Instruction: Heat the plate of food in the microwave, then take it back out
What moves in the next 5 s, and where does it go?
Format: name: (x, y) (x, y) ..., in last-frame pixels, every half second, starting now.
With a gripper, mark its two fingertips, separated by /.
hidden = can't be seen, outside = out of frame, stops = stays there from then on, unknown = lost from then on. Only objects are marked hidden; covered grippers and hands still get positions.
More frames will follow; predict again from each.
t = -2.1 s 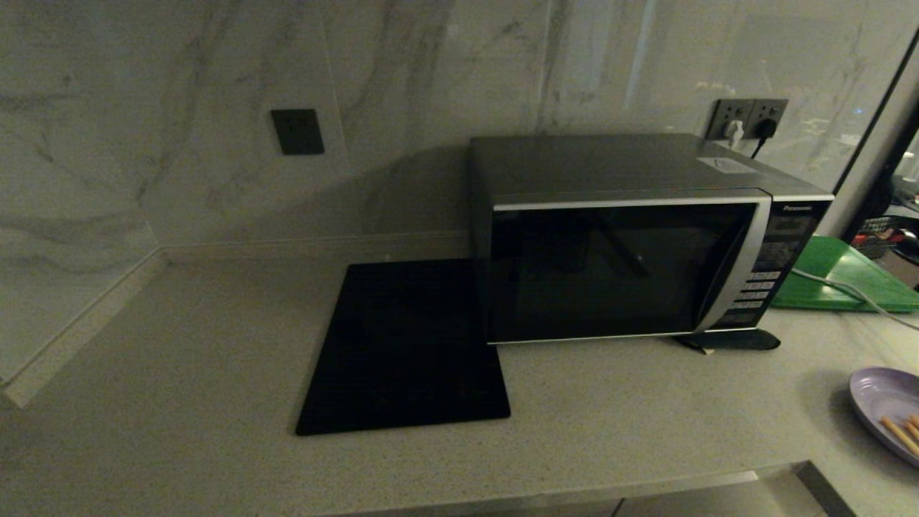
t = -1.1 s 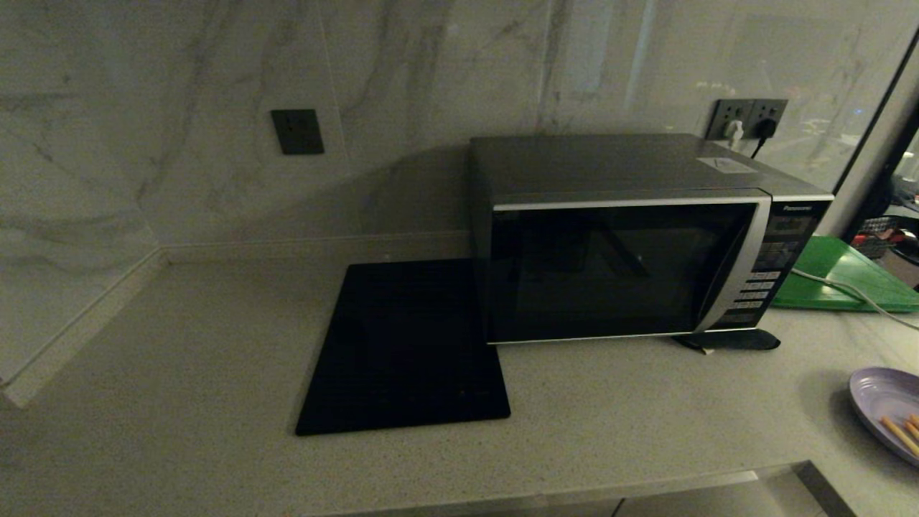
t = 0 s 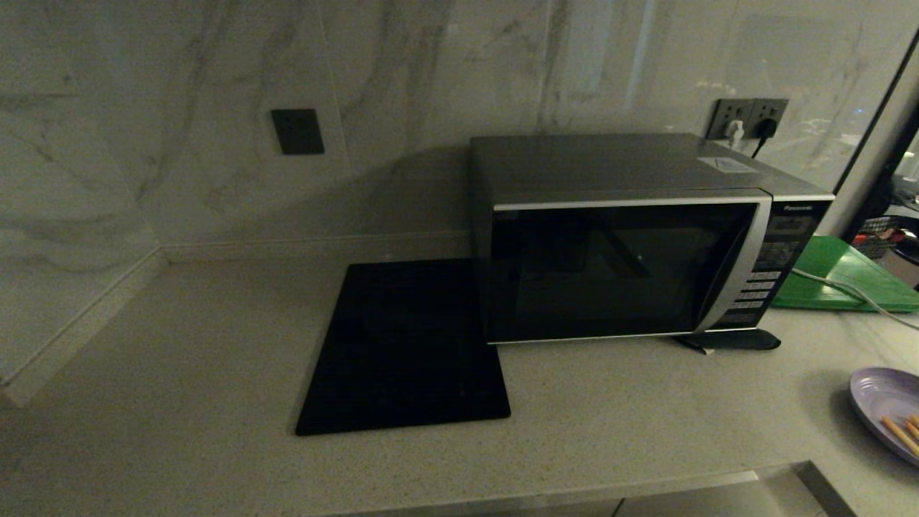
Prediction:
robot's right gripper: outside outside (887, 263)/(890, 263) (843, 257)/(845, 258) (825, 274)/(828, 274) (873, 276)/(876, 276) (885, 337)/(888, 338) (873, 360)/(876, 362) (856, 349)/(895, 365) (835, 342)/outside (812, 309)/(904, 351)

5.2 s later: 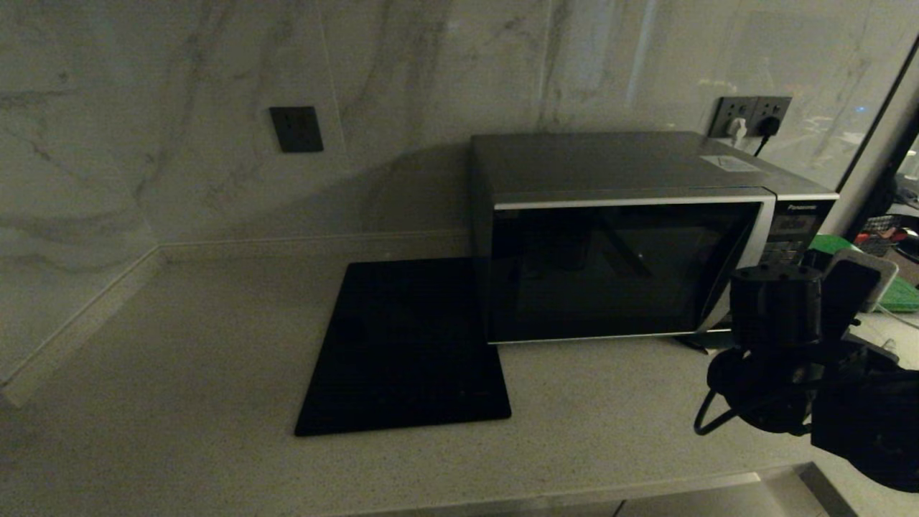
robot's right gripper: (799, 302)/(889, 344) (783, 302)/(871, 344) (762, 296)/(838, 337) (742, 301)/(810, 340) (737, 293)/(794, 331) (747, 290)/(803, 328) (761, 284)/(821, 323) (771, 293)/(808, 317) (790, 307)/(791, 308) (799, 309)/(801, 310) (822, 326)/(824, 327)

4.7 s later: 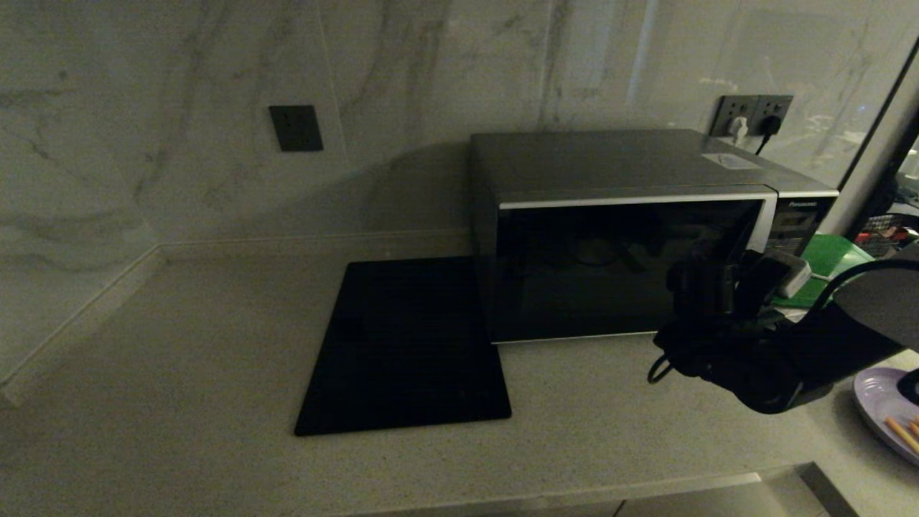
robot's right gripper: (804, 315)/(806, 316) (843, 330)/(846, 332) outside outside outside outside stops

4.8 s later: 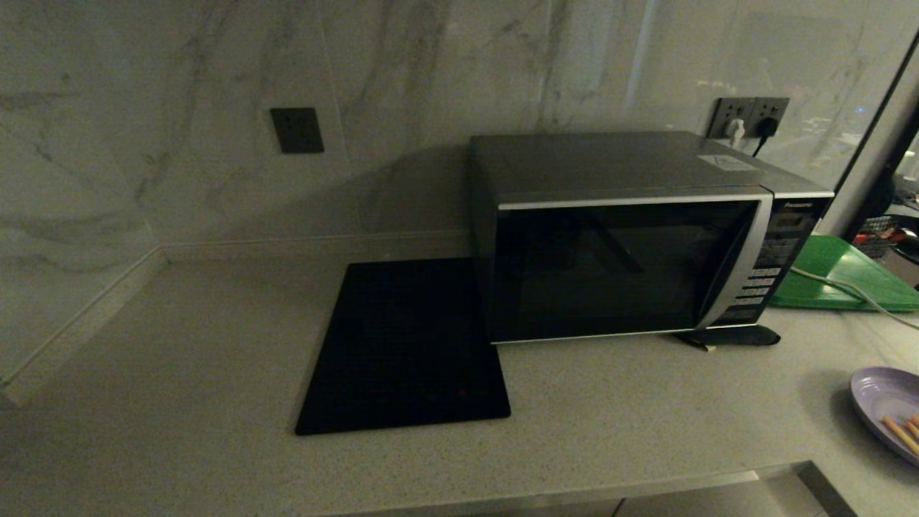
robot's right gripper: outside outside outside outside (822, 261)/(915, 293) (769, 295)/(857, 322) (745, 291)/(828, 317) (721, 282)/(795, 308) (719, 274)/(787, 301) (723, 276)/(789, 303) (732, 277)/(798, 304)

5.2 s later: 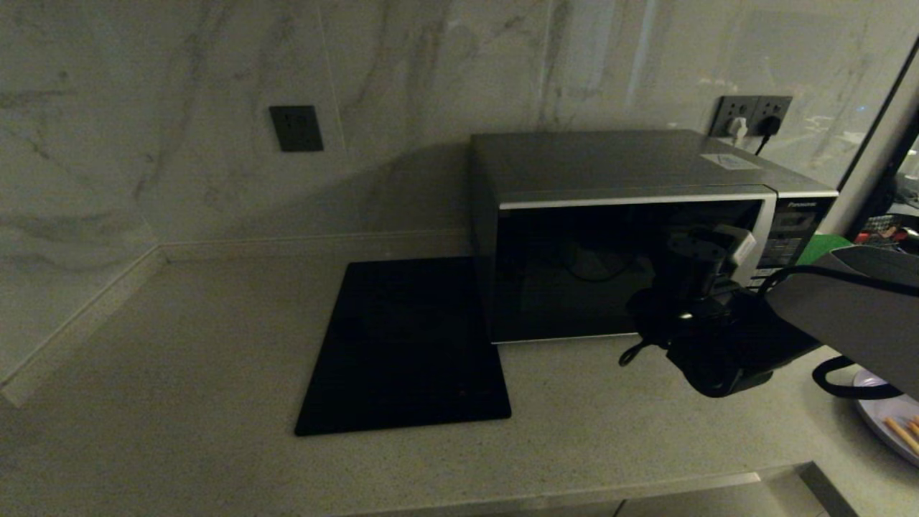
robot's right gripper: (733, 276)/(799, 304) (737, 277)/(803, 305) (745, 277)/(811, 305) (747, 277)/(813, 305) (745, 281)/(811, 308) (754, 288)/(793, 303) (757, 294)/(791, 307) (764, 307)/(778, 312) (755, 306)/(776, 314) (735, 298)/(787, 319) (696, 303)/(762, 324)

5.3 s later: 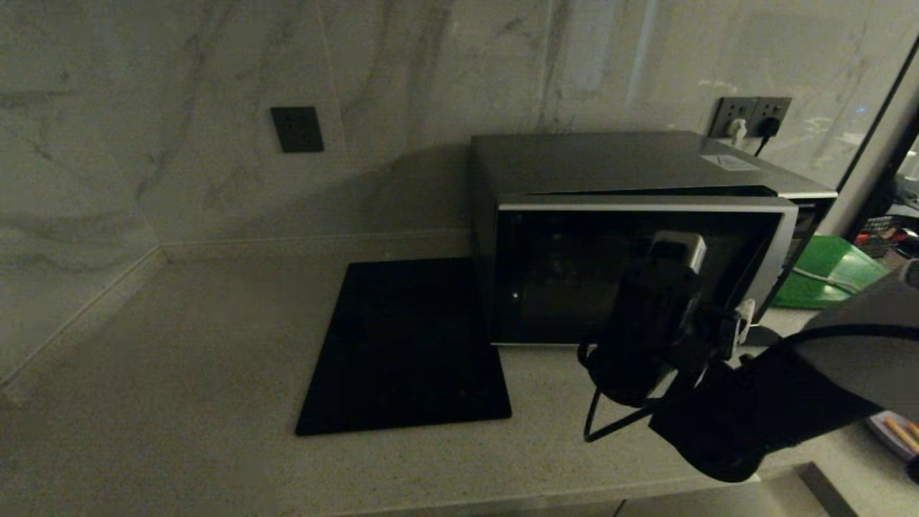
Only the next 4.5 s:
robot's right gripper: (676, 283)/(752, 304) (690, 226)/(793, 216) outside outside outside outside outside (881, 237)/(883, 237) (815, 198)/(817, 198) (772, 188)/(774, 188)

